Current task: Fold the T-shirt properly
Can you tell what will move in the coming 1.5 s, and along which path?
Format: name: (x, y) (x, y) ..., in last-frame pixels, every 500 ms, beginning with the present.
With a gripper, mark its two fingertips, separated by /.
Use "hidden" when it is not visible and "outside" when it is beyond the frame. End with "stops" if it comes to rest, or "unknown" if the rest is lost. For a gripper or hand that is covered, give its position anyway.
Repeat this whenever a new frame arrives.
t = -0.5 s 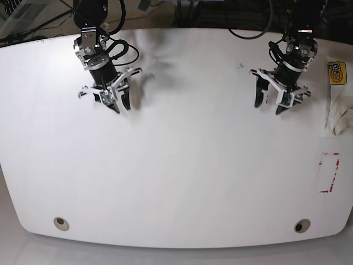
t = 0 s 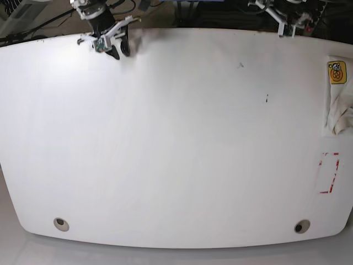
robot's left gripper: (282, 37)/(264, 33) outside outside outside
robot's right gripper: (125, 56)/(117, 59) (124, 5)/(116, 7) outside (135, 0)/(129, 0)

